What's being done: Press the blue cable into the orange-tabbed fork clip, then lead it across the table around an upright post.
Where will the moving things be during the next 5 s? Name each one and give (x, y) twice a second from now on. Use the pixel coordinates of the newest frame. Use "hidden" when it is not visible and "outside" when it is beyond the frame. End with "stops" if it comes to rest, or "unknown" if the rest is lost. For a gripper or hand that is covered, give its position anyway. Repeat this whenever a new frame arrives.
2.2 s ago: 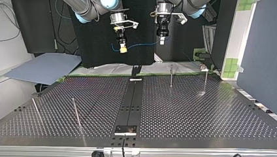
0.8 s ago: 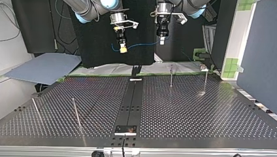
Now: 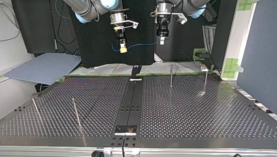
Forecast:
robot's left gripper: (162, 44) (162, 44) (162, 44) (162, 44) (162, 44) (162, 43) (162, 42) (162, 42) (162, 42) (163, 37) (167, 41)
robot's right gripper: (124, 50) (124, 50) (124, 50) (124, 50) (124, 50) (124, 50) (124, 50) (123, 46) (124, 42) (121, 42) (127, 50)

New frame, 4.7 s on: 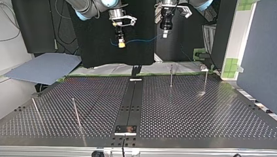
blue cable: (141, 40) (146, 46) (149, 53) (149, 55) (149, 56) (149, 56) (150, 55) (151, 55) (152, 59) (153, 60) (152, 61)
robot's left gripper: (165, 37) (168, 44) (171, 58) (169, 61) (169, 57) (169, 56) (172, 52) (173, 48) (174, 52) (175, 58) (173, 60)
robot's right gripper: (122, 45) (128, 51) (132, 55) (131, 55) (131, 57) (129, 60) stops

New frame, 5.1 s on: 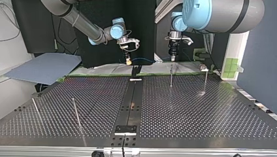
blue cable: (151, 61) (151, 62) (152, 63) (153, 64) (152, 65) (151, 64) (150, 63) (150, 65) (149, 70) stops
robot's left gripper: (173, 60) (174, 64) (179, 65) (177, 68) (179, 69) (178, 70) (179, 73) (180, 74) (181, 74) (180, 73) (180, 69)
robot's right gripper: (129, 62) (127, 63) (127, 62) (126, 63) (124, 63) (123, 62) (121, 63) (119, 66) (116, 69) stops

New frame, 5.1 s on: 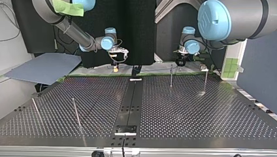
robot's left gripper: (179, 69) (178, 67) (178, 63) (175, 59) (172, 61) (172, 61) (171, 60) (172, 59) (172, 58) (169, 57) (163, 62)

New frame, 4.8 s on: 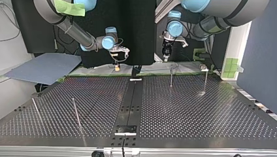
robot's left gripper: (166, 59) (161, 66) (162, 68) (162, 72) (163, 71) (164, 70) (163, 71) stops

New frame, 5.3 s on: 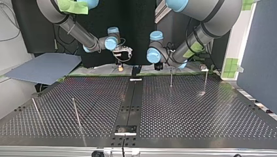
blue cable: (149, 70) (146, 70) (143, 71) (139, 76) (135, 84) (122, 92) (105, 100) (78, 104) (78, 102) (73, 103) (68, 104)
robot's left gripper: (160, 72) (151, 71) (151, 70) (154, 75) (153, 83) (151, 93) (141, 98) (127, 97) (117, 97) (110, 101) (106, 103)
robot's right gripper: (121, 68) (122, 73) (122, 75) (117, 79) (114, 90) (100, 102) (71, 109) (28, 114) (41, 105) (32, 105) (26, 106)

